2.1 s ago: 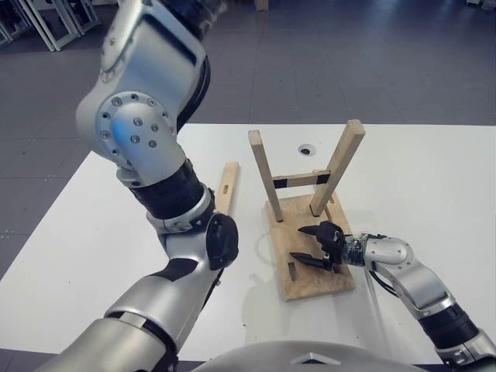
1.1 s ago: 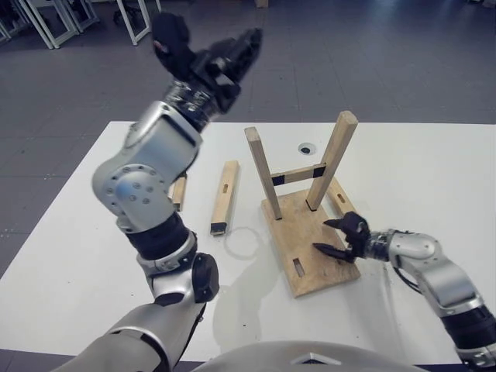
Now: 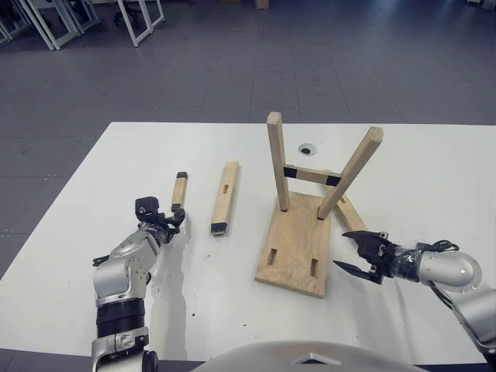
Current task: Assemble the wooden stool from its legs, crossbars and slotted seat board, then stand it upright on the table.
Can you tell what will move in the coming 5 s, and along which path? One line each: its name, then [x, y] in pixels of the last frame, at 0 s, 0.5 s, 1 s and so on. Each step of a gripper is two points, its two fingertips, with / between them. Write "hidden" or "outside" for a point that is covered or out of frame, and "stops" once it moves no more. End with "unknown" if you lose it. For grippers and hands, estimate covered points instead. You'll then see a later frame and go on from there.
wooden leg: [279, 162] [279, 162] [279, 162] [279, 162] [279, 162] [279, 162] [279, 162] [279, 162] [279, 162] [272, 164] [266, 165]
wooden leg: [350, 173] [350, 173] [350, 173] [350, 173] [350, 173] [350, 173] [350, 173] [350, 173] [350, 173] [343, 168] [336, 164]
wooden crossbar with black ends: [312, 175] [312, 175] [312, 175] [312, 175] [312, 175] [312, 175] [312, 175] [312, 175] [312, 175] [306, 174] [301, 173]
wooden crossbar with black ends: [178, 191] [177, 192] [186, 198] [237, 199] [260, 196] [265, 192] [274, 187] [294, 181] [351, 173] [356, 172] [349, 174]
left gripper: [160, 213]/[183, 209] [166, 203]/[179, 201] [175, 212]/[189, 208] [222, 213]/[237, 216] [244, 212]/[258, 217] [249, 208]/[263, 214] [248, 210]/[266, 218] [243, 214]/[266, 224] [237, 211]/[260, 218] stops
right gripper: [333, 261]/[342, 234] [319, 230]/[332, 204] [308, 219]/[325, 197] [274, 196]/[286, 189] [257, 186]/[269, 183] [251, 184]/[267, 180] [255, 179]/[273, 176] [277, 175]/[294, 171] [338, 176]/[355, 167] [346, 172]/[362, 166] [342, 168]/[358, 168]

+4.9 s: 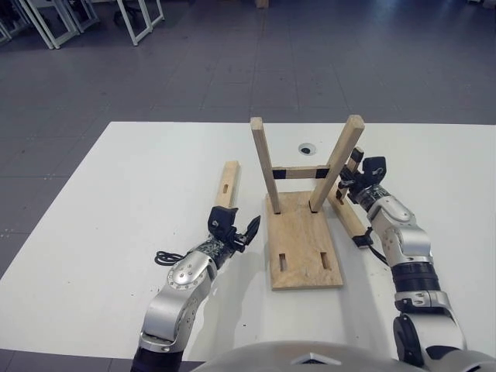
wooden crossbar with black ends: [350, 173] [349, 179] [349, 181] [353, 186] [383, 198] [391, 196] [390, 196] [390, 196] [390, 196] [389, 198] [387, 199]
wooden leg: [343, 211] [342, 213] [342, 213] [345, 215] [367, 223] [374, 222] stops
right gripper: [343, 167]/[358, 167] [341, 173]/[358, 171] [339, 175]/[357, 174] [341, 177]/[358, 178] [372, 188]/[387, 189] [381, 188]/[395, 189] [404, 141]/[429, 142] [426, 93]/[462, 94] [449, 45]/[494, 46] [445, 72]/[494, 72] [391, 213]/[440, 218]

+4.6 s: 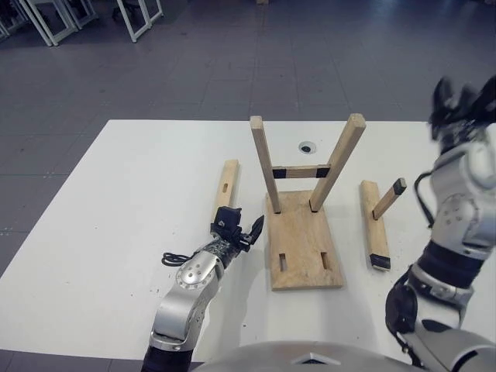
wooden crossbar with black ends: [388, 198] [386, 199] [384, 199] [418, 155] [434, 90] [348, 112] [316, 153] [298, 147] [293, 160] [312, 223] [309, 226]
wooden leg: [374, 225] [372, 225] [370, 224] [390, 181] [375, 117] [286, 145] [261, 184] [248, 175] [245, 179] [259, 224] [256, 228]
left gripper: [241, 208]/[263, 215] [234, 216]/[257, 221] [235, 215]/[258, 221] [240, 208]/[260, 215] [262, 194]/[274, 202] [285, 188]/[294, 199] [291, 197]/[298, 206] [282, 181]/[288, 185] [273, 181]/[282, 191] [282, 222]/[291, 246] [281, 225]/[289, 249]
right gripper: [444, 77]/[494, 77] [388, 216]/[434, 220] [373, 232]/[404, 232] [383, 202]/[405, 204] [385, 162]/[403, 167] [328, 207]/[340, 202] [300, 238]/[307, 222] [313, 236]/[320, 222] [334, 225]/[346, 215] [334, 223]/[355, 216] [334, 221]/[355, 212]

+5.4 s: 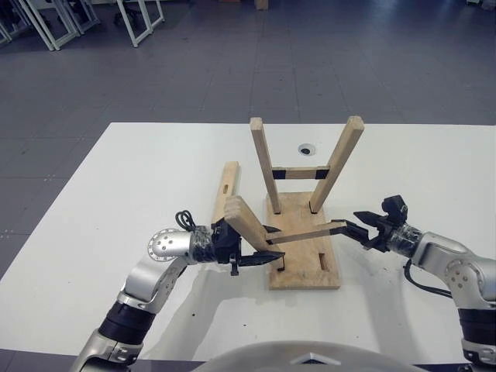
wooden leg: [266, 165] [275, 164] [283, 163] stops
wooden leg: [336, 164] [346, 167] [353, 169] stops
wooden crossbar with black ends: [301, 173] [309, 174] [316, 174] stops
wooden crossbar with black ends: [306, 232] [314, 239] [320, 244] [322, 245] stops
wooden leg: [254, 231] [262, 233] [269, 235] [270, 237] [270, 240] stops
wooden leg: [225, 198] [225, 198] [225, 198] [225, 198] [225, 198] [225, 198] [225, 198] [225, 198] [223, 197] [224, 175] [271, 95]
left gripper: [281, 230]/[285, 253] [288, 234]/[290, 256] [293, 237]/[294, 260] [288, 239]/[289, 264] [283, 240]/[284, 268] [274, 238]/[277, 268] [247, 217]/[258, 241] [209, 201]/[233, 200] [211, 216]/[231, 215] [202, 207]/[220, 207] [217, 170]/[229, 177]
right gripper: [332, 222]/[353, 213] [325, 226]/[349, 210] [319, 227]/[345, 207] [319, 222]/[345, 202] [318, 216]/[345, 197] [319, 212]/[346, 194] [322, 217]/[350, 200] [323, 221]/[353, 206] [323, 221]/[353, 207] [332, 203]/[361, 193] [327, 130]/[341, 129]

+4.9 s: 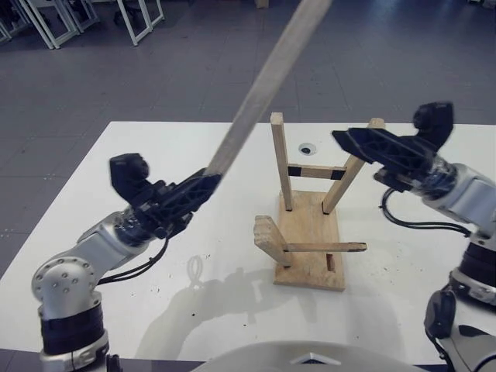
wooden leg: [263, 90] [304, 115] [327, 130] [339, 148] [373, 194] [392, 223] [395, 218] [399, 228] [395, 248] [391, 257] [378, 244]
left gripper: [209, 168]/[222, 175] [246, 175]/[258, 183] [267, 179]/[281, 188] [263, 179]/[275, 188] [254, 175]/[260, 185] [248, 174]/[251, 184] [248, 176]/[252, 185] [248, 178]/[253, 187] stops
right gripper: [332, 133]/[349, 129] [309, 121]/[312, 126] [297, 112]/[292, 121] [314, 129]/[310, 133] [347, 186]/[344, 178] [364, 223]/[362, 207] [359, 224]/[358, 203] [362, 233]/[362, 212] [356, 255]/[357, 230] [351, 265]/[352, 239] [339, 255]/[340, 231]

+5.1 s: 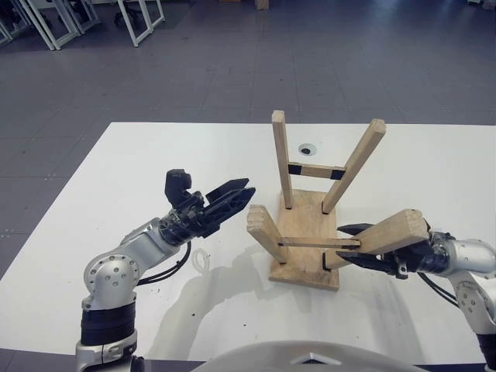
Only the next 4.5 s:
slotted wooden seat board: [306, 239] [305, 230] [305, 207] [305, 204] [305, 204] [305, 205] [304, 206] [304, 208] [306, 209] [308, 210]
wooden leg: [283, 160] [287, 151] [300, 131] [301, 129] [303, 129] [299, 131] [295, 132] [290, 134] stops
wooden leg: [353, 166] [354, 160] [360, 146] [360, 144] [361, 146] [358, 145] [355, 144] stops
wooden crossbar with black ends: [316, 171] [319, 164] [329, 146] [330, 143] [330, 143] [327, 144] [323, 145] stops
wooden crossbar with black ends: [319, 243] [311, 228] [305, 196] [304, 192] [304, 192] [305, 195] [307, 198] [308, 202] [312, 204] [315, 205]
wooden leg: [267, 234] [262, 218] [264, 182] [264, 177] [264, 177] [265, 181] [265, 185] [266, 189] [271, 191] [274, 193]
wooden leg: [374, 240] [361, 230] [347, 203] [346, 199] [346, 199] [348, 200] [350, 200] [353, 201] [358, 202] [362, 203]
left gripper: [249, 180]/[256, 188] [254, 152]/[272, 160] [287, 117]/[321, 124] [301, 122]/[333, 121] [302, 164]/[325, 166] outside outside outside outside [250, 190]/[270, 193]
right gripper: [336, 253]/[336, 229] [324, 242]/[328, 219] [315, 210]/[322, 191] [313, 205]/[321, 188] [314, 205]/[322, 188] [317, 207]/[323, 189] [319, 209]/[324, 191] [321, 211]/[325, 193] [326, 213]/[328, 194] [329, 215]/[330, 195]

